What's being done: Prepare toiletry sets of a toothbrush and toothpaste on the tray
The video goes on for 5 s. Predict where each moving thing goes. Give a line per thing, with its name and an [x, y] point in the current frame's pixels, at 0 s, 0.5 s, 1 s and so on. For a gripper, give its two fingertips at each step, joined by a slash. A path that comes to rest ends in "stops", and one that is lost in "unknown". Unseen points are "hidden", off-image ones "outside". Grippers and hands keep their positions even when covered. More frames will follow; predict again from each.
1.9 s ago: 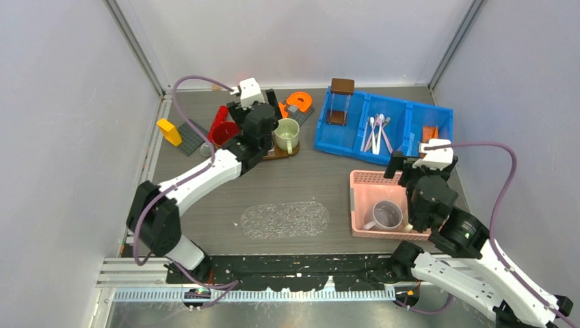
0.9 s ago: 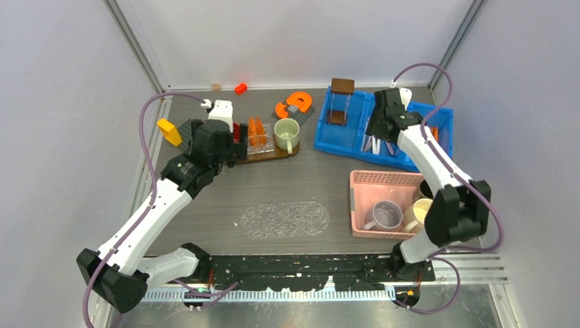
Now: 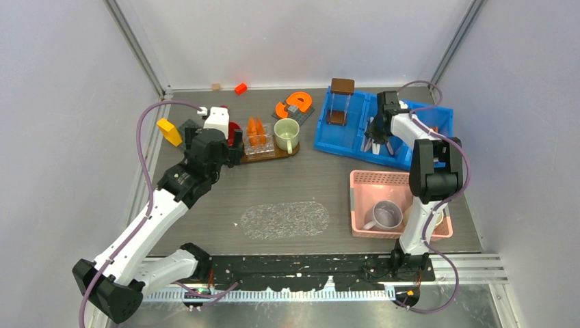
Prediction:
pink toothbrush: [372, 134] [373, 135] [377, 128] [361, 116] [322, 128] [308, 130] [301, 132] [300, 133] [294, 135] [282, 127] hidden
robot's left gripper: [201, 143]/[232, 146] [201, 143]/[232, 146] [201, 143]/[232, 146] [212, 140]/[243, 144] [244, 134]/[270, 140] [277, 131]/[296, 133] [288, 124]/[298, 123] [294, 123]/[297, 123] [290, 124]/[293, 124] [281, 120]/[285, 121] [275, 119]/[279, 121]
robot's right gripper: [370, 138]/[375, 141] [369, 142]/[372, 143] [378, 127]/[380, 129] [363, 123]/[366, 123] [321, 135]/[324, 133] [307, 143]/[310, 141] [304, 146]/[306, 144] [302, 146]/[304, 144] [299, 150]/[315, 139] [327, 147]/[352, 135] [370, 150]/[400, 143]

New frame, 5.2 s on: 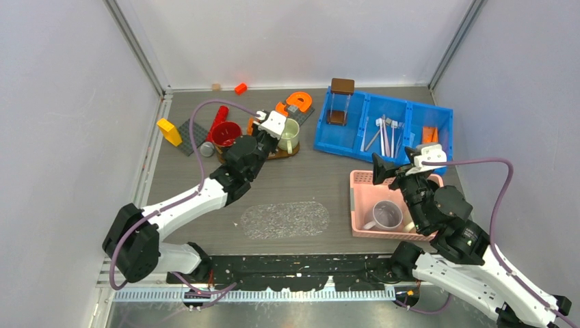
robot's left gripper: [274, 120]/[278, 122] [272, 123]/[275, 125] [271, 127]/[274, 128] [269, 130]/[272, 132] [266, 130]/[269, 131] [266, 131]/[270, 132] [265, 132]/[272, 135] [261, 132]/[275, 138] [249, 127]/[276, 137] [231, 121]/[262, 127] [217, 141]/[247, 147]
robot's right gripper: [373, 153]/[403, 146] [377, 154]/[408, 149] [376, 154]/[408, 148] [374, 154]/[405, 148] [374, 154]/[405, 148] [374, 154]/[405, 148] [374, 154]/[405, 148] [373, 154]/[404, 148] [367, 150]/[400, 144] [372, 130]/[403, 131] [378, 128]/[397, 133]

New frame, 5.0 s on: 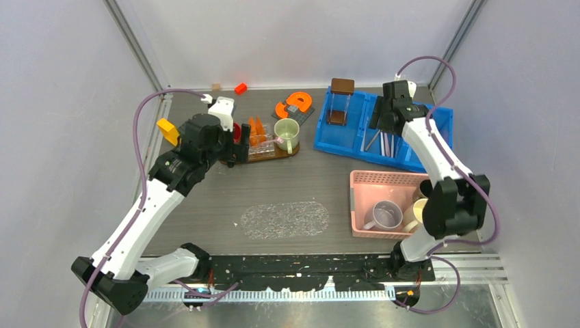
white toothbrush: [382, 137] [382, 137] [382, 137] [382, 137] [381, 137] [380, 135] [375, 125] [370, 115] [355, 122] [332, 147] [316, 175]
robot's left gripper: [218, 139]/[248, 146] [208, 146]/[238, 151] [205, 144]/[236, 149] [205, 144]/[236, 149] [205, 144]/[236, 149] [205, 144]/[236, 149] [206, 144]/[236, 150] [210, 144]/[240, 151] [235, 140]/[260, 155] [266, 143]/[279, 169] [286, 148]/[288, 176]
robot's right gripper: [378, 127]/[398, 132] [380, 133]/[386, 135] [380, 138]/[385, 139] [378, 138]/[383, 139] [380, 133]/[385, 134] [379, 142]/[384, 142] [381, 140]/[384, 140] [385, 116]/[388, 116] [353, 122]/[357, 121] [333, 155]/[335, 153] [319, 183]/[320, 179]

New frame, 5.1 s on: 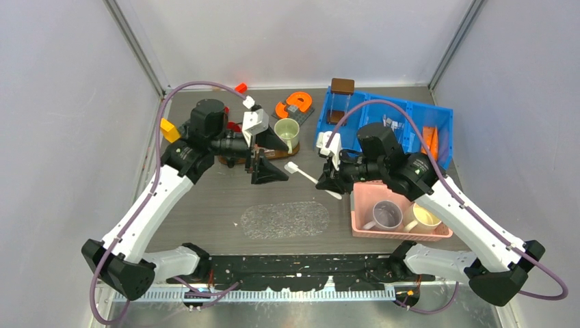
white toothbrush: [314, 180] [313, 184] [313, 185] [306, 181] [277, 164] [254, 157] [234, 156] [238, 152] hidden hidden hidden
robot's left gripper: [289, 151]/[289, 177] [298, 169]/[296, 184] [297, 176]/[296, 183] [295, 176]/[295, 181] [271, 163]/[274, 167] [233, 153]/[238, 155] [230, 158]/[235, 159] [238, 152]/[242, 153] [238, 150]/[242, 150] [240, 149]/[244, 149] [242, 147]/[246, 147]
robot's right gripper: [318, 185]/[319, 181] [315, 190]/[316, 187] [315, 190]/[316, 186] [315, 192]/[319, 177] [329, 178]/[346, 155] [363, 160]/[394, 147] [383, 155]/[418, 150] stops

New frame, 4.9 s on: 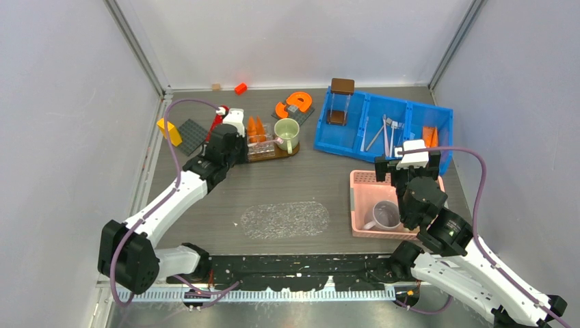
mauve-gray mug: [385, 216] [385, 216] [385, 216] [385, 216] [385, 216] [384, 215] [383, 215] [381, 208] [372, 192] [347, 187] [292, 201]
robot's left gripper: [242, 147]/[246, 148] [238, 148]/[250, 149] [223, 137]/[251, 139] [201, 143]/[232, 145] [201, 161]/[231, 165] [198, 162]/[228, 165] [197, 163]/[227, 165] [197, 163]/[227, 165] [197, 163]/[227, 166] [193, 163]/[224, 164] [186, 164]/[217, 163]
robot's right gripper: [384, 154]/[418, 151] [383, 154]/[418, 151] [381, 154]/[415, 150] [360, 150]/[393, 149] [373, 182]/[402, 194] [398, 207]/[414, 220] [393, 219]/[400, 225] [393, 221]/[394, 222] [397, 193]/[399, 195] [371, 181]/[373, 181] [304, 192]/[307, 191]

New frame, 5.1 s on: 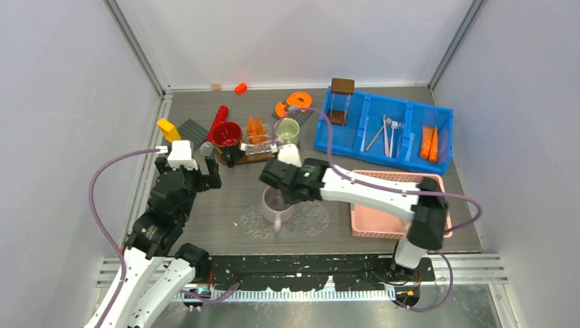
mauve-gray mug: [276, 206] [259, 216] [254, 220] stops
pale yellow mug: hidden [425, 215] [425, 215] [425, 215] [424, 215] [423, 216] [423, 216] [423, 216] [421, 217] [408, 216] [409, 207]
robot's left gripper: [185, 164]/[216, 163] [170, 166]/[202, 161] [168, 167]/[200, 161] [170, 167]/[202, 161] stops
robot's right gripper: [292, 196]/[294, 195] [265, 208]/[267, 207] [266, 210]/[268, 209] [258, 211]/[272, 204] [276, 188]/[297, 181] [360, 165]/[384, 168] [406, 174]/[427, 186] [408, 195]/[425, 210] [401, 204]/[412, 213] [399, 204]/[399, 205] [400, 184]/[401, 185]

